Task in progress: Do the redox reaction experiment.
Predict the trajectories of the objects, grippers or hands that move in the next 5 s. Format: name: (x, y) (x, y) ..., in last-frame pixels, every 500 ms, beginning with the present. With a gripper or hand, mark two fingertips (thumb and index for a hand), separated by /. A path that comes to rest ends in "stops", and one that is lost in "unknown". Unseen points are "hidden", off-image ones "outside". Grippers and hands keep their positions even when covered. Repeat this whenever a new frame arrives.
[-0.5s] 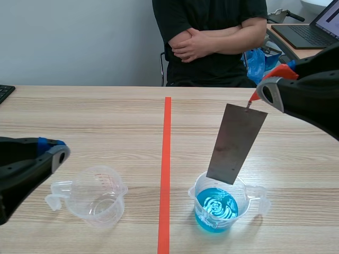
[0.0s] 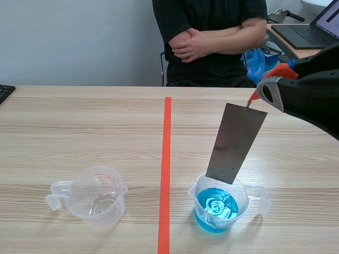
metal plate with red tape tab: (241, 133) (222, 114) (202, 95) (154, 103) (99, 118) (71, 138) (76, 149) (90, 154) (103, 171) (95, 182) (92, 200)
robot's right gripper: (264, 88)/(265, 87) (264, 80)/(265, 79) (232, 37)/(233, 36) (154, 14)/(155, 12) (84, 37)/(85, 35) (65, 92)/(66, 90) (63, 108)/(65, 106) (80, 121)/(81, 119) (99, 139)/(100, 138) (87, 153)/(95, 141) (42, 198)/(69, 143)

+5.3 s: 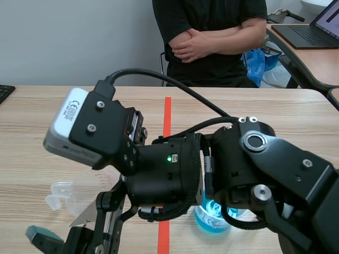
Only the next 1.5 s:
hand on the left: (187, 30)/(173, 47) (188, 36)/(175, 51) (189, 43)/(178, 56) (190, 47)/(180, 59)
robot's left gripper: outside outside outside outside/(27, 127)
robot's right gripper: (32, 228)/(69, 146) (101, 134)/(143, 85) (204, 94)/(250, 61) (260, 109)/(312, 76)

